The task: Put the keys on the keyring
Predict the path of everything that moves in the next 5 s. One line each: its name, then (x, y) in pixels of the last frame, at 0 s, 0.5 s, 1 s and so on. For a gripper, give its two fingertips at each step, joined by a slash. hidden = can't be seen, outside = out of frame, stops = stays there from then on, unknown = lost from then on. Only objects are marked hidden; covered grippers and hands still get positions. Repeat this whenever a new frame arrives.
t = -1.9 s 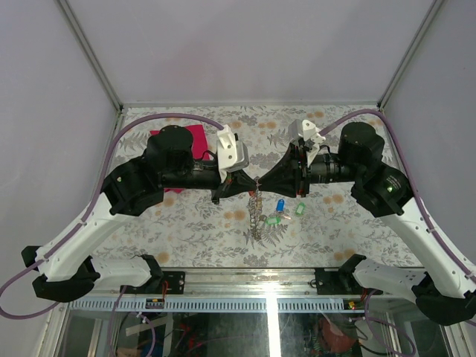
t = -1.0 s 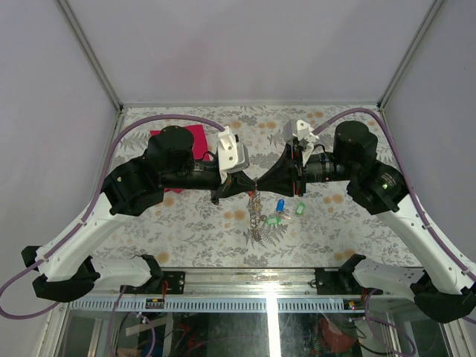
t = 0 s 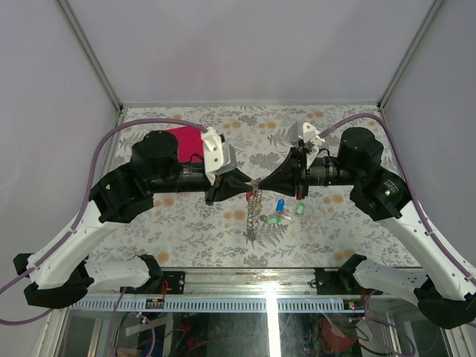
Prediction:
key with red tag: (249, 195) (251, 195) (253, 195) (254, 195) (256, 196) (257, 194) (257, 187) (258, 184) (260, 187) stops
robot's left gripper: (252, 182)/(253, 188) (248, 182)/(249, 191) (251, 184)/(252, 193) (254, 186)/(254, 195) (257, 190)/(257, 191) (256, 188)/(256, 188) (257, 184)/(257, 184) (247, 171)/(249, 181) (258, 173)/(260, 185) (261, 177)/(262, 188) (265, 183)/(265, 184)
robot's right gripper: (259, 185)/(259, 185) (263, 186)/(263, 186) (263, 188)/(263, 188) (263, 189)/(263, 189) (263, 190)/(263, 190) (264, 186)/(264, 186) (266, 174)/(266, 174) (267, 177)/(267, 177) (270, 180)/(270, 180) stops

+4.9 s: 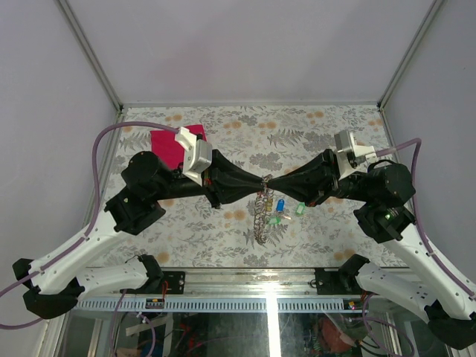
large metal keyring with small rings: (263, 209) (260, 210) (258, 210) (258, 212) (261, 215) (260, 217) (261, 222) (264, 224) (265, 223) (264, 220) (263, 217)
key with red tag: (261, 190) (258, 192) (254, 194) (253, 197) (253, 199) (256, 199) (259, 201) (258, 204) (258, 204) (260, 202) (262, 200)
robot's left gripper: (264, 181)/(264, 185) (264, 184)/(264, 184) (260, 182)/(260, 182) (259, 194)/(259, 195) (260, 193)/(260, 193) (253, 183)/(254, 195) (258, 187)/(259, 199) (256, 194)/(257, 204) (258, 196)/(258, 205) (260, 203)/(260, 205) (262, 198)/(262, 199)
robot's right gripper: (268, 182)/(268, 182) (268, 185)/(268, 180) (268, 188)/(269, 177) (262, 193)/(262, 187) (262, 193)/(262, 193) (263, 194)/(263, 194) (265, 197)/(265, 197) (266, 200)/(266, 200) (267, 201)/(267, 201) (267, 200)/(267, 200) (266, 193)/(266, 193)

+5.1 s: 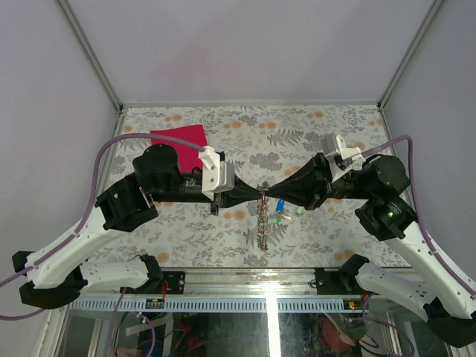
large metal keyring with small rings: (263, 216) (263, 208) (270, 201) (270, 202) (266, 206) (266, 208) (268, 208) (269, 208) (266, 205) (271, 211) (264, 215)
key with red tag: (263, 199) (262, 190) (261, 187) (262, 187) (263, 188) (263, 190) (263, 191) (263, 193) (263, 194) (262, 196) (258, 199)
robot's left gripper: (263, 196)/(263, 197) (264, 187)/(264, 187) (265, 180)/(266, 182) (254, 173)/(256, 181) (263, 176)/(265, 186) (267, 180)/(268, 188) (268, 181)/(269, 188) (268, 181)/(269, 189) (268, 185)/(268, 186) (267, 187)/(267, 188) (265, 191)/(265, 191)
robot's right gripper: (266, 191)/(266, 191) (267, 179)/(267, 179) (270, 170)/(270, 170) (269, 174)/(269, 174) (269, 179)/(269, 179) (268, 181)/(268, 181) (268, 181)/(268, 181) (269, 181)/(269, 181) (269, 181)/(269, 181) (272, 184)/(272, 177) (270, 192)/(270, 186)

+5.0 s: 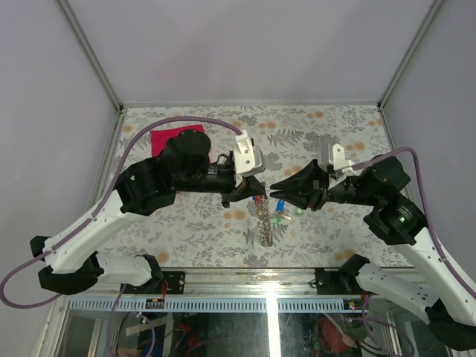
large metal keyring with small rings: (264, 215) (257, 215) (262, 218) (260, 219) (264, 220) (264, 218) (268, 212) (268, 208) (270, 208) (272, 208) (274, 210)
robot's left gripper: (265, 190)/(265, 191) (260, 197)/(260, 198) (260, 199)/(260, 199) (255, 196)/(256, 203) (255, 193)/(256, 201) (255, 185)/(257, 194) (256, 183)/(258, 191) (261, 181)/(262, 188) (267, 185)/(268, 190) (269, 187)/(269, 188) (272, 189)/(272, 190)
robot's right gripper: (270, 192)/(270, 186) (265, 197)/(265, 192) (261, 198)/(261, 196) (262, 197)/(262, 197) (264, 195)/(264, 195) (264, 192)/(264, 192) (266, 185)/(266, 185) (268, 184)/(268, 184) (268, 183)/(268, 183) (269, 183)/(269, 183) (271, 190)/(271, 183)

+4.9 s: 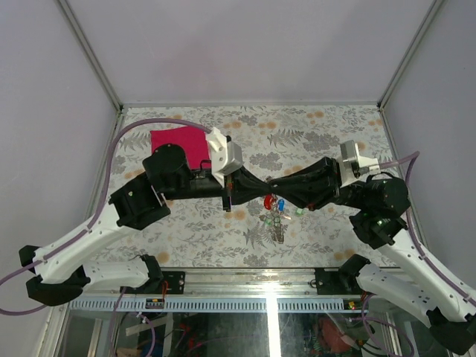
large metal keyring with small rings: (275, 211) (269, 208) (263, 213) (259, 212) (264, 217) (268, 221) (265, 221) (262, 224) (261, 227) (263, 222) (268, 219)
key with red tag: (268, 201) (264, 199) (258, 202) (252, 202) (256, 207) (259, 213) (258, 211) (260, 211) stops
robot's left gripper: (273, 188)/(273, 188) (267, 191)/(267, 191) (260, 194)/(260, 194) (256, 194)/(256, 194) (259, 200)/(259, 200) (260, 205)/(260, 205) (260, 203)/(260, 203) (261, 206)/(261, 206) stops
robot's right gripper: (270, 187)/(270, 182) (273, 198)/(273, 190) (272, 202)/(272, 194) (273, 194)/(278, 181) (273, 204)/(275, 190) (266, 206)/(266, 194) (271, 198)/(274, 183) (274, 215)/(282, 188) (259, 212)/(265, 182) (255, 206)/(258, 186) (255, 206)/(259, 185)

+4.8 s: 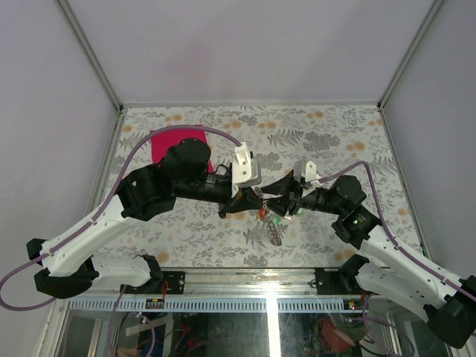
large metal keyring with small rings: (268, 217) (267, 224) (266, 227) (266, 225) (267, 222) (269, 219) (270, 217) (270, 216) (272, 212) stops
key with red tag: (262, 213) (262, 217) (262, 219) (263, 215) (267, 209) (268, 206) (268, 203) (270, 200) (271, 195) stops
robot's left gripper: (263, 206)/(263, 207) (264, 210)/(264, 210) (265, 213)/(265, 213) (265, 211)/(265, 211) (261, 196)/(262, 203) (257, 188)/(259, 199) (256, 183)/(259, 194) (252, 183)/(256, 197) (256, 188)/(261, 202) (258, 186)/(264, 200) (269, 189)/(273, 203)
robot's right gripper: (256, 200)/(258, 190) (256, 212)/(259, 186) (255, 216)/(255, 192) (255, 210)/(255, 199) (259, 204)/(260, 193) (264, 200)/(267, 189) (267, 196)/(269, 186) (262, 197)/(264, 186) (260, 195)/(261, 185) stops

